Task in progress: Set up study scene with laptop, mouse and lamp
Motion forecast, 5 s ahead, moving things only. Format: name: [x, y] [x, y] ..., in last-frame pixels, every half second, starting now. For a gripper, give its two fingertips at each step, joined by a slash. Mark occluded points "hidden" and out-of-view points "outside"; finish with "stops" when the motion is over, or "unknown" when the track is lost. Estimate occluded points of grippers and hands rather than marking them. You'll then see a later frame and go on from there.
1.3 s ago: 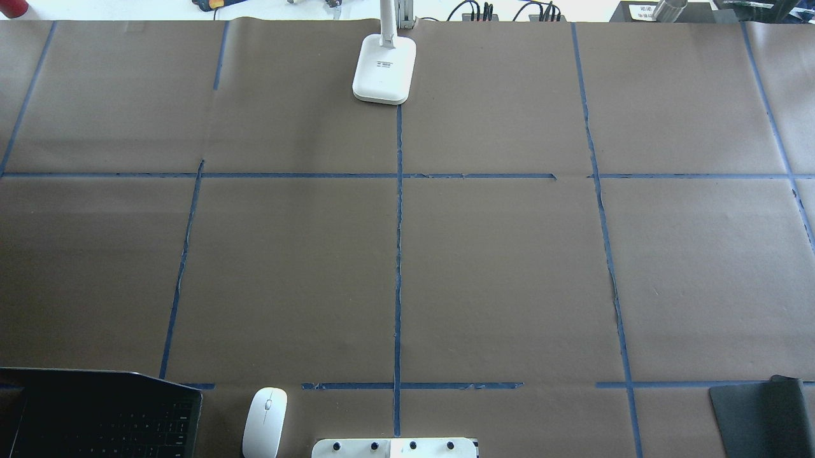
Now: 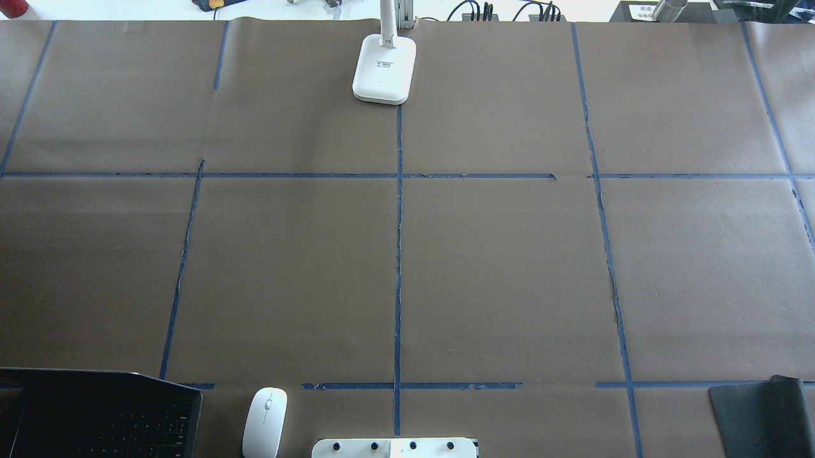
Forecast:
grey laptop: [102, 422] [102, 422] [102, 422] [102, 422] [102, 422] [102, 422] [102, 422] [101, 421] [102, 416] [108, 410] [122, 360]
robot's left gripper: outside outside/[22, 142] [25, 175]/[44, 224] [2, 239]/outside [20, 282]/outside [36, 312]/[6, 372] [34, 337]/[8, 389] [35, 350]/[16, 387] [36, 363]/[34, 367] [47, 334]/[45, 337] [51, 280]/[50, 283]

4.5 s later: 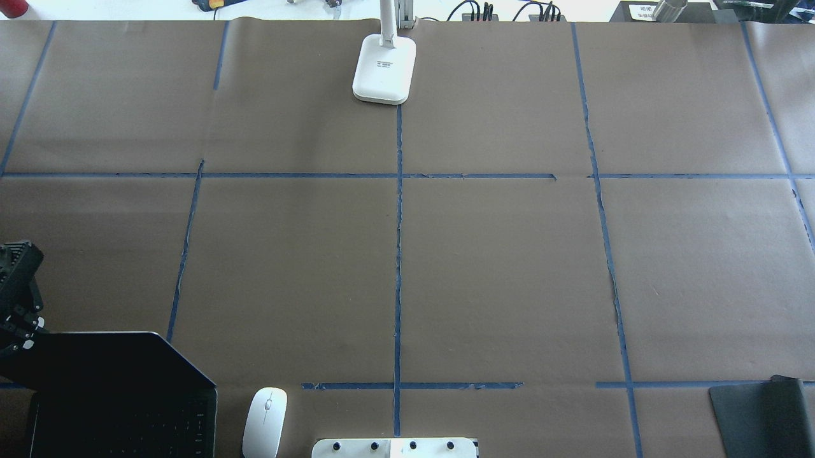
grey laptop: [108, 410] [122, 360] [141, 313] [168, 263] [208, 207] [255, 180] [305, 168] [355, 156] stops
robot's left gripper: [47, 334]/[45, 337] [51, 280]/[50, 283] [74, 233]/[74, 236] [117, 180]/[116, 183] [182, 121]/[181, 124] [265, 81]/[265, 84] [330, 78]/[330, 80] [346, 83]/[346, 94] [346, 63]/[347, 101] [307, 50]/[308, 95] [195, 81]/[198, 126]

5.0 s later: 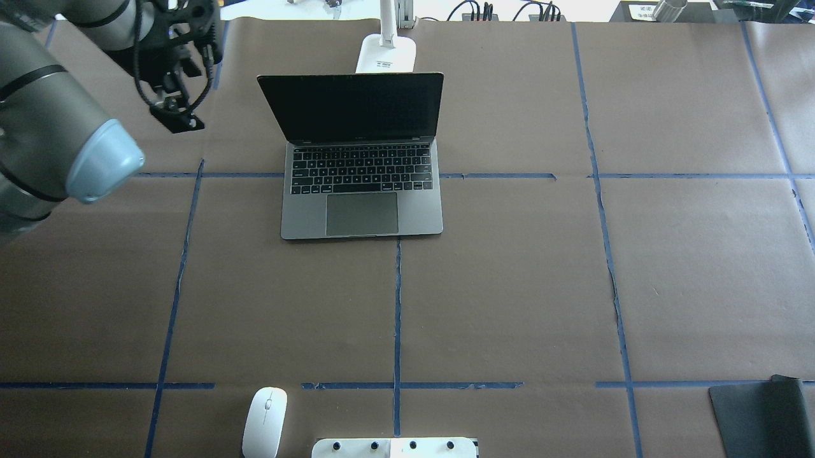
black mouse pad: [763, 424] [763, 424] [763, 424] [763, 424] [763, 424] [763, 424] [763, 424] [763, 424] [764, 425] [761, 424] [739, 411]
robot's left gripper: [195, 81]/[198, 126] [72, 115]/[86, 164] outside outside outside stops
robot's right gripper: outside outside outside outside [811, 306]/outside [762, 349]/[805, 345] [782, 381]/outside [779, 392]/outside [778, 399]/[802, 395] [795, 401]/[795, 401] [760, 373]/[761, 373]

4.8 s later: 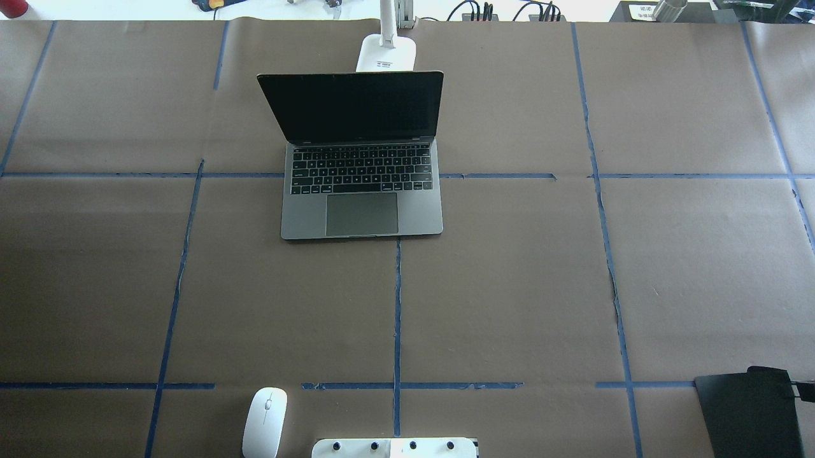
black mouse pad: [749, 419] [719, 396] [663, 333] [610, 288] [557, 242] [503, 196] stops
robot's left gripper: outside outside outside outside outside outside outside outside outside outside [53, 229]/[108, 241]
robot's right gripper: [777, 388]/[777, 388] [723, 332]/[723, 332] [658, 274]/[658, 274] [585, 222]/[586, 223] [534, 182]/[535, 182] [523, 166]/[524, 166] [524, 165]/[526, 165] [525, 166]/[557, 171] [562, 169]/[607, 167] [654, 183]/[698, 172] [799, 215]/outside

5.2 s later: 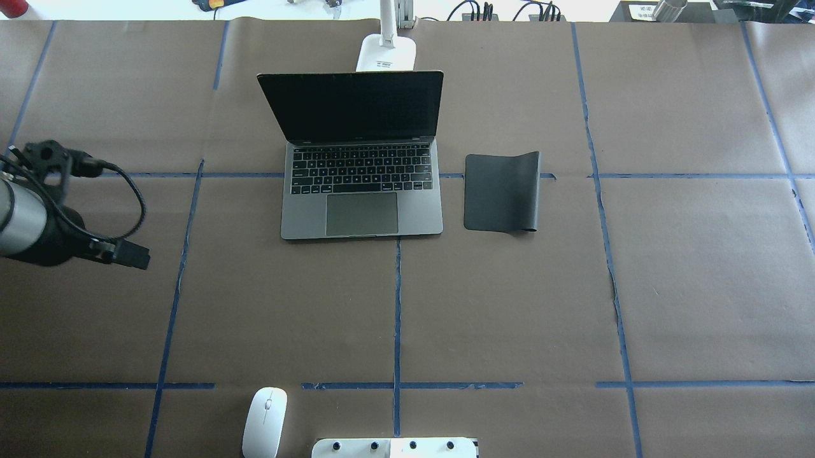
white mouse: [265, 424] [265, 424] [265, 424] [265, 424] [265, 424] [266, 424] [268, 423] [269, 410] [287, 357] [327, 297] [394, 240]
robot's left gripper: [85, 251]/[140, 261] [165, 333]/[219, 341] [210, 412]/[264, 421] [226, 429]/[279, 439] [237, 428]/[289, 438] [239, 429]/[287, 439] [249, 433]/[283, 440] [251, 420]/[285, 427] [254, 367]/[289, 374] [304, 307]/[340, 312] [372, 246]/[407, 248]

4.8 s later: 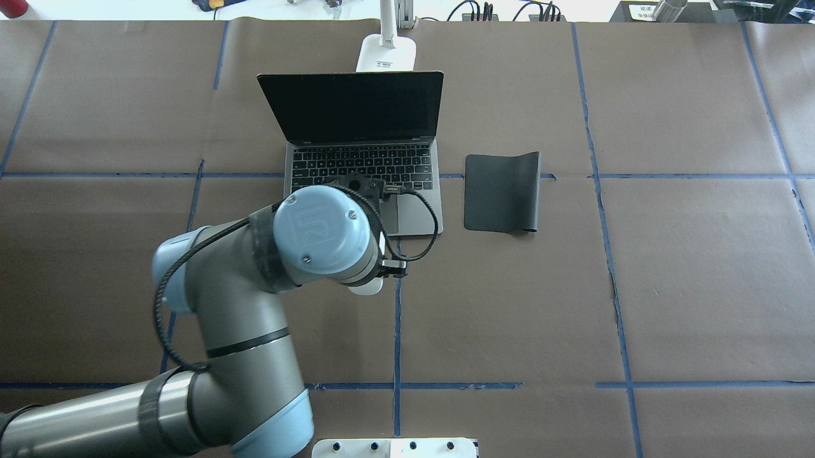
white mouse: [368, 258] [446, 204] hidden hidden hidden hidden hidden [525, 219] stops
robot's left gripper: [349, 265]/[383, 268] [421, 217]/[453, 217] [472, 200]/[502, 198] [495, 198]/[525, 192] [508, 222]/[537, 216] [513, 223]/[559, 215] [503, 189]/[552, 182] [442, 181]/[493, 185] [318, 176]/[364, 196] [159, 158]/[198, 188] outside/[23, 179]

